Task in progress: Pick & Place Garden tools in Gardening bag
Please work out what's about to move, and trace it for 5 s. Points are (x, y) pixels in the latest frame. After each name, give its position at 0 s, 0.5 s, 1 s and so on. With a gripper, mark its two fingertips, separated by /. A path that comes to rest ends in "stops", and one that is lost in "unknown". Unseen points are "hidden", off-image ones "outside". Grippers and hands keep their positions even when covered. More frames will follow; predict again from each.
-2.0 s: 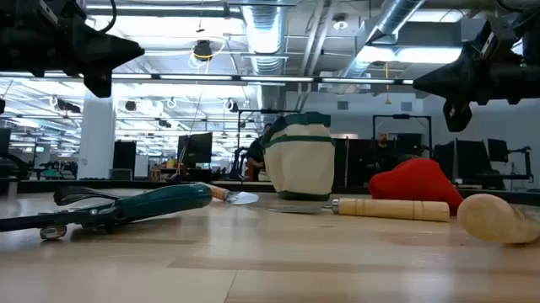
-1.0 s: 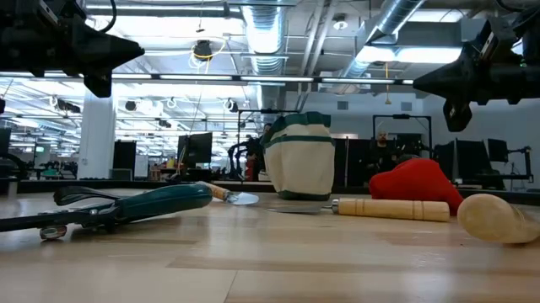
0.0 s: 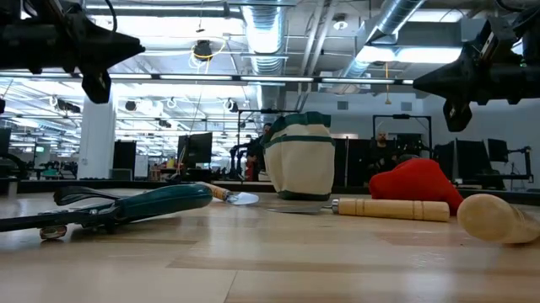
red gardening gloves: (416, 184) (416, 184) (416, 184) (416, 184) (416, 184) (414, 185) (424, 179) (369, 147) (315, 115) (295, 107) hidden
robot's right gripper: (413, 85)/(413, 85) (413, 68)/(413, 68) outside/(414, 9) (429, 106)/(441, 114) (399, 148)/(437, 160) (384, 190)/(432, 197) (408, 198)/(418, 199) (328, 67)/(332, 70) (280, 90)/(283, 91) (288, 112)/(293, 113) (282, 111)/(303, 117)

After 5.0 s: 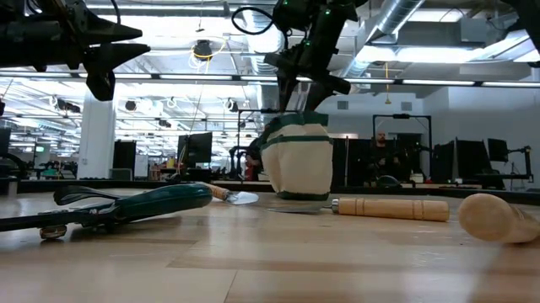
robot's left gripper: (146, 46)/(143, 37) (145, 37)/(142, 28) (178, 70)/(180, 62) (206, 144)/(212, 137) (220, 66)/(223, 57) (195, 109)/(200, 101) (183, 157)/(190, 150) (190, 116)/(196, 108) (181, 52)/(184, 43) (177, 39)/(179, 30) (162, 16)/(162, 6)
robot's right gripper: (282, 111)/(303, 117) (306, 53)/(325, 68) (363, 25)/(382, 38) (372, 24)/(390, 37) (375, 23)/(392, 36) (374, 23)/(393, 36) (374, 23)/(392, 36) (299, 25)/(317, 48) (220, 58)/(244, 83) (191, 120)/(217, 127) (197, 157)/(220, 156)

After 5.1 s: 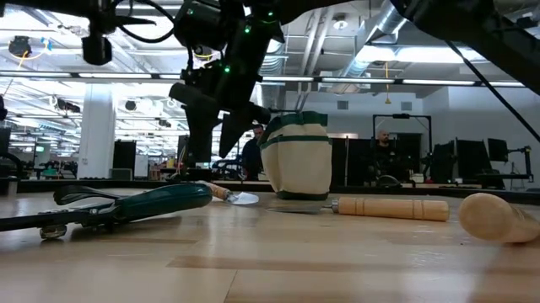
cream and green canvas bag: (297, 156) (297, 156) (295, 155) (300, 156) (304, 156) (309, 157) (309, 157) (307, 157) (290, 157) (256, 164) (255, 163)
wide trowel with wooden handle: (225, 194) (225, 194) (225, 194) (233, 194) (242, 194) stops
robot's left gripper: (154, 19)/(155, 9) (134, 26)/(134, 17) (134, 29)/(134, 20) (134, 30)/(134, 21) (134, 30)/(134, 21) (136, 33)/(137, 24) (150, 58)/(152, 50) (151, 55)/(153, 46) (154, 50)/(156, 42) (158, 62)/(161, 55) (162, 70)/(165, 63)
robot's right gripper: (198, 157)/(220, 156) (198, 158)/(219, 156) (204, 190)/(225, 185) (215, 190)/(224, 189) (211, 153)/(211, 153) (268, 82)/(271, 83) (329, 70)/(337, 69) (378, 143)/(390, 142) (315, 136)/(326, 142) (311, 76)/(320, 82) (263, 88)/(277, 93)

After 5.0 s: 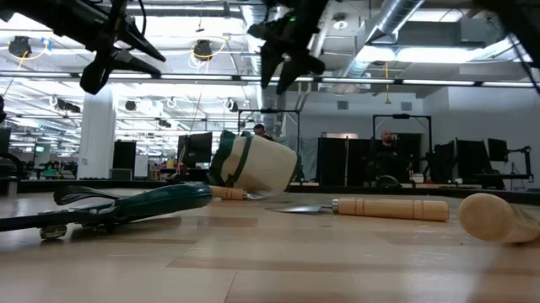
cream and green canvas bag: (255, 163) (259, 164) (264, 164) (268, 163) (268, 153) (266, 148) (265, 129) (264, 109) (258, 98) (252, 85) (254, 75)
robot's left gripper: (162, 70)/(165, 63) (155, 53)/(158, 46) (153, 49)/(155, 41) (153, 49)/(156, 41) (153, 49)/(156, 41) (153, 48)/(156, 40) (153, 48)/(156, 40) (153, 49)/(155, 41) (154, 65)/(158, 58) (183, 105)/(183, 104) (211, 114)/(211, 113)
robot's right gripper: (263, 88)/(277, 93) (244, 120)/(259, 121) (235, 134)/(252, 134) (275, 142)/(279, 141) (286, 129)/(287, 129) (282, 124)/(282, 124) (269, 114)/(269, 114) (295, 76)/(295, 76) (285, 86)/(285, 86) (280, 72)/(280, 72) (281, 59)/(281, 59)

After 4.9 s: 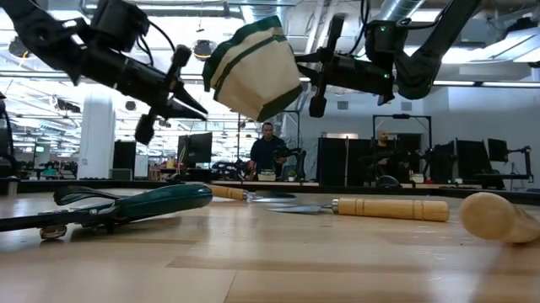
cream and green canvas bag: (253, 69) (258, 100) (264, 132) (264, 151) (260, 151) (259, 151) (259, 151) (239, 157) (224, 162) (254, 154) (260, 155)
robot's left gripper: (207, 115)/(207, 114) (216, 96)/(216, 96) (217, 106)/(218, 106) (219, 104)/(219, 103) (201, 143)/(201, 143) (202, 144)/(202, 144) (220, 110)/(220, 110) (190, 135)/(190, 135) (191, 131)/(191, 131) (187, 115)/(187, 115) (184, 150)/(184, 150)
robot's right gripper: (281, 58)/(281, 58) (279, 92)/(279, 92) (284, 131)/(284, 131) (295, 132)/(298, 141) (322, 129)/(331, 139) (272, 138)/(276, 141) (292, 174)/(293, 174) (293, 162)/(293, 162) (241, 137)/(241, 137) (275, 169)/(275, 169) (283, 186)/(283, 186)

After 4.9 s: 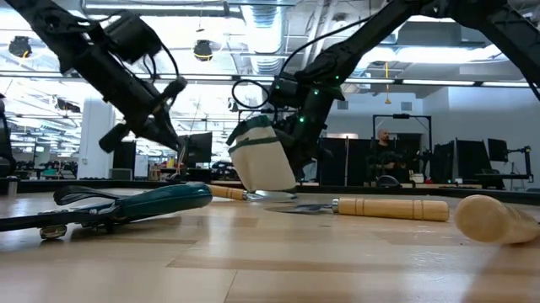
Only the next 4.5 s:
cream and green canvas bag: (262, 156) (252, 154) (253, 153) (270, 153) (293, 155) stops
robot's left gripper: (179, 147)/(179, 147) (201, 160)/(201, 160) (231, 145)/(231, 145) (245, 136)/(246, 136) (249, 135)/(249, 135) (245, 137)/(246, 137) (229, 86)/(230, 84) (186, 63)/(188, 37) (141, 91)/(143, 67) (139, 92)/(138, 68)
robot's right gripper: (283, 185)/(283, 185) (274, 182)/(274, 182) (280, 135)/(280, 135) (273, 116)/(273, 116) (307, 148)/(307, 148) (314, 153)/(314, 153) (316, 104)/(316, 104) (359, 67)/(365, 73) (405, 103)/(415, 112) (489, 23)/(434, 66)

